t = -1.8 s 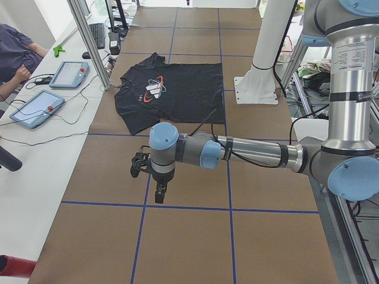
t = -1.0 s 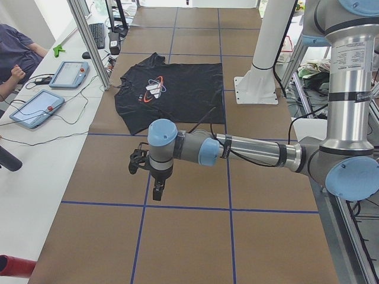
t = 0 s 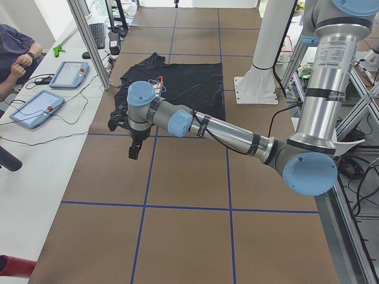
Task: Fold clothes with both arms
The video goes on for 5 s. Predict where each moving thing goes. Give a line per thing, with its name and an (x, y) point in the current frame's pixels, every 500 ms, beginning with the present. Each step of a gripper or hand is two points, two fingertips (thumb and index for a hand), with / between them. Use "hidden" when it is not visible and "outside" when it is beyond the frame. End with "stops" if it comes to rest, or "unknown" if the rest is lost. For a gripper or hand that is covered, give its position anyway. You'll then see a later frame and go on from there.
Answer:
robot's left gripper: (135, 155)/(142, 138) (129, 135)/(135, 119) (121, 140)/(129, 124) (120, 141)/(126, 126) (119, 139)/(125, 123) (119, 138)/(124, 122) stops
robot's right gripper: (177, 8)/(176, 4) (171, 15)/(170, 11) (168, 18)/(167, 14) (164, 26)/(162, 23) (161, 40)/(160, 37) (159, 51)/(158, 47) (158, 55)/(156, 50) (157, 55)/(156, 51) (157, 55)/(156, 53) (155, 53)/(155, 53) (153, 49)/(153, 49)

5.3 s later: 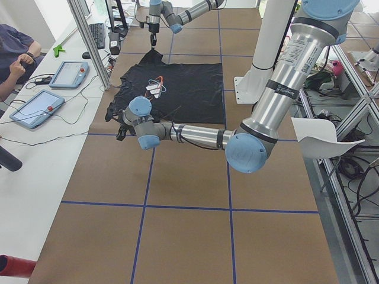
robot's left gripper: (119, 136)/(124, 120) (119, 137)/(124, 121) (119, 137)/(124, 122) (119, 137)/(124, 121) (119, 136)/(124, 121) (120, 130)/(124, 115) (127, 126)/(129, 112) (128, 132)/(129, 118) (131, 133)/(133, 121) stops
robot's right gripper: (154, 51)/(154, 51) (155, 63)/(155, 63) (143, 70)/(143, 70) (140, 72)/(140, 71) (138, 70)/(139, 66) (136, 62)/(138, 58) (142, 54)/(144, 51) stops

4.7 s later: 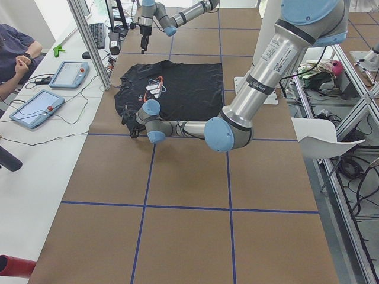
robot's left gripper: (132, 135)/(133, 123) (132, 135)/(133, 124) (132, 134)/(133, 124) (132, 134)/(133, 124) (132, 134)/(133, 124) (132, 134)/(133, 124) (132, 133)/(133, 126) (132, 129)/(132, 129) (135, 117)/(135, 116) (140, 102)/(140, 102) (140, 94)/(140, 94)

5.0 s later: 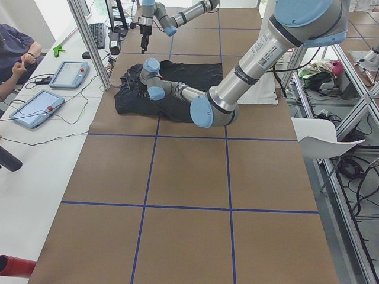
robot's left gripper: (140, 94)/(140, 94) (142, 89)/(142, 89) (143, 86)/(143, 86) (142, 86)/(141, 85) (147, 84)/(143, 72) (159, 93)/(156, 79) (171, 101)/(169, 86) (174, 102)/(172, 87) stops
robot's right gripper: (144, 53)/(146, 51) (144, 53)/(146, 51) (145, 53)/(147, 51) (145, 53)/(147, 51) (145, 53)/(148, 50) (159, 48)/(162, 47) (184, 52)/(187, 50) (209, 57)/(211, 55) (220, 62)/(220, 59) (222, 64)/(222, 62) (223, 65)/(223, 62)

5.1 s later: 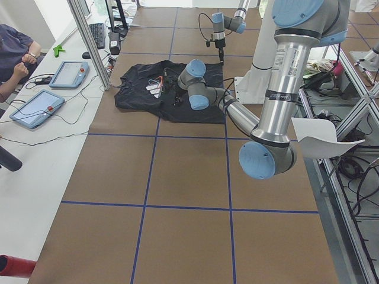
hand on the left: (22, 63)/(27, 70) (22, 64)/(27, 70) (22, 64)/(27, 70) (22, 64)/(27, 71) (23, 65)/(27, 71) (24, 65)/(28, 71) (25, 64)/(28, 71) (27, 66)/(29, 72) (28, 69)/(31, 73) (29, 73)/(31, 74) (28, 77)/(31, 76)
hand on the right: (24, 57)/(23, 62) (24, 57)/(23, 62) (24, 57)/(23, 62) (24, 57)/(23, 62) (24, 57)/(23, 62) (24, 58)/(23, 62) (24, 59)/(23, 64) (26, 59)/(25, 64) (29, 58)/(28, 63) (33, 57)/(34, 62) (39, 57)/(40, 61)
robot's left gripper: (173, 104)/(171, 89) (173, 104)/(171, 89) (173, 104)/(171, 89) (173, 104)/(171, 89) (173, 103)/(171, 88) (173, 103)/(171, 88) (173, 103)/(171, 88) (178, 106)/(176, 91) (202, 112)/(198, 98) (217, 117)/(212, 104) (221, 121)/(217, 108)
robot's right gripper: (223, 65)/(223, 62) (223, 65)/(223, 62) (222, 65)/(222, 63) (222, 65)/(222, 63) (222, 65)/(222, 63) (222, 64)/(222, 64) (220, 63)/(220, 62) (218, 59)/(218, 59) (218, 55)/(218, 55) stops

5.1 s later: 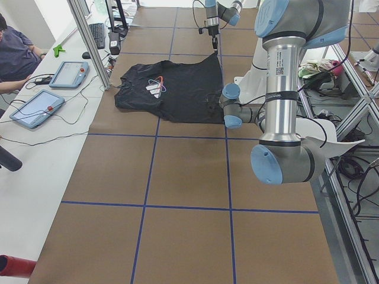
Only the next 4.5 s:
robot's left gripper: (222, 121)/(218, 108) (225, 122)/(220, 109) (225, 123)/(220, 111) (226, 124)/(221, 111) (226, 123)/(222, 112) (226, 123)/(222, 112) (225, 121)/(222, 113) (224, 119)/(223, 115) (223, 115)/(223, 115) (227, 110)/(227, 110)
robot's right gripper: (217, 54)/(217, 54) (217, 53)/(217, 53) (217, 52)/(217, 52) (217, 52)/(217, 52) (216, 52)/(216, 52) (216, 52)/(216, 51) (216, 51)/(216, 51) (216, 51)/(216, 51) (216, 51)/(216, 51) (223, 48)/(223, 48)

